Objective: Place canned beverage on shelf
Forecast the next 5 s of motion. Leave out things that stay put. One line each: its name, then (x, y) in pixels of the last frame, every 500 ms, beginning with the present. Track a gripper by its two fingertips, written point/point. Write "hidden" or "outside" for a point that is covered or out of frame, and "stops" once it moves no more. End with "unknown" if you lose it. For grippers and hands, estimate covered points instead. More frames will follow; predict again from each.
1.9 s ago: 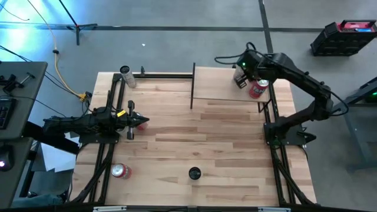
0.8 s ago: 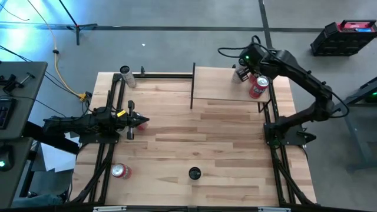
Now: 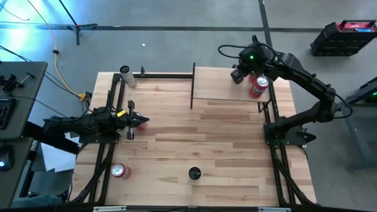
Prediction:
robot's right gripper: (237, 66)/(241, 63) (237, 61)/(245, 55) (238, 63)/(247, 56) (240, 65)/(248, 58) (243, 67)/(251, 60) (245, 66)/(253, 59) (245, 66)/(254, 59) (235, 78)/(242, 69) (220, 123)/(223, 111) (228, 185)/(223, 171) (232, 199)/(226, 181)

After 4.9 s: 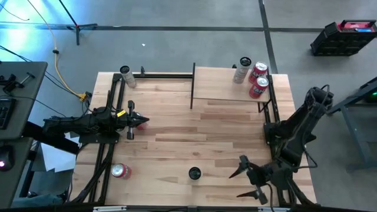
silver can with black top: (195, 174) (195, 174) (195, 174) (195, 174) (194, 173) (194, 172) (196, 179) (214, 176) (217, 178) stops
robot's right gripper: (236, 195)/(229, 178) (211, 192)/(213, 175) (200, 185)/(205, 167) (196, 182)/(203, 165) (190, 177)/(198, 161) (188, 175)/(194, 162) (192, 184)/(193, 172) (215, 184)/(209, 174) stops

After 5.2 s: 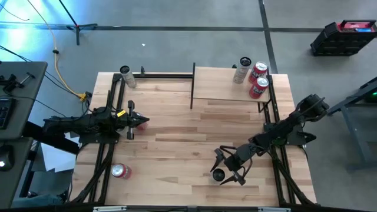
silver can with black top: (217, 175) (218, 175) (218, 175) (218, 175) (217, 174) (217, 175) (217, 176) (217, 177) (220, 171) (230, 138) (241, 105)
robot's right gripper: (219, 184)/(210, 173) (223, 184)/(216, 168) (222, 183)/(217, 166) (218, 181)/(215, 165) (218, 180)/(216, 168) (218, 183)/(215, 167) (217, 184)/(213, 169) (218, 187)/(213, 172) (216, 184)/(213, 171) (221, 168)/(218, 156) (237, 112)/(239, 99)

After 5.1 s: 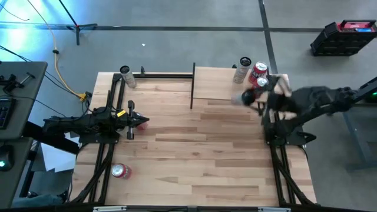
silver can with black top: (243, 98) (241, 96) (240, 94) (238, 91) (237, 87) (237, 84) (239, 82) (240, 81) stops
robot's right gripper: (242, 103)/(245, 90) (241, 99)/(243, 87) (241, 97)/(243, 85) (240, 98)/(241, 86) (237, 86)/(238, 74) (238, 82)/(239, 72) (239, 80)/(240, 70) (241, 79)/(242, 69) stops

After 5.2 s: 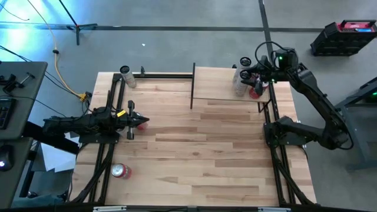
robot's right gripper: (241, 80)/(243, 71) (241, 80)/(244, 71) (240, 82)/(243, 72) (240, 82)/(243, 72) (240, 80)/(243, 70) (240, 80)/(243, 70) (239, 80)/(243, 70) (239, 80)/(242, 70) (239, 76)/(242, 65) (232, 84)/(232, 70) (230, 110)/(225, 95)

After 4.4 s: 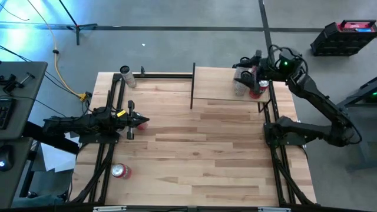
robot's left gripper: (150, 120)/(150, 120) (149, 119)/(149, 120) (145, 114)/(145, 114) (148, 98)/(148, 100) (134, 101)/(140, 109) (135, 100)/(141, 111) (136, 101)/(141, 112) (134, 104)/(139, 116) (131, 110)/(134, 122) (133, 112)/(135, 124) (134, 108)/(135, 120)
robot's right gripper: (234, 78)/(235, 66) (230, 106)/(226, 91) (229, 114)/(224, 99) (226, 118)/(221, 104) (221, 132)/(217, 120) (221, 146)/(217, 134) stops

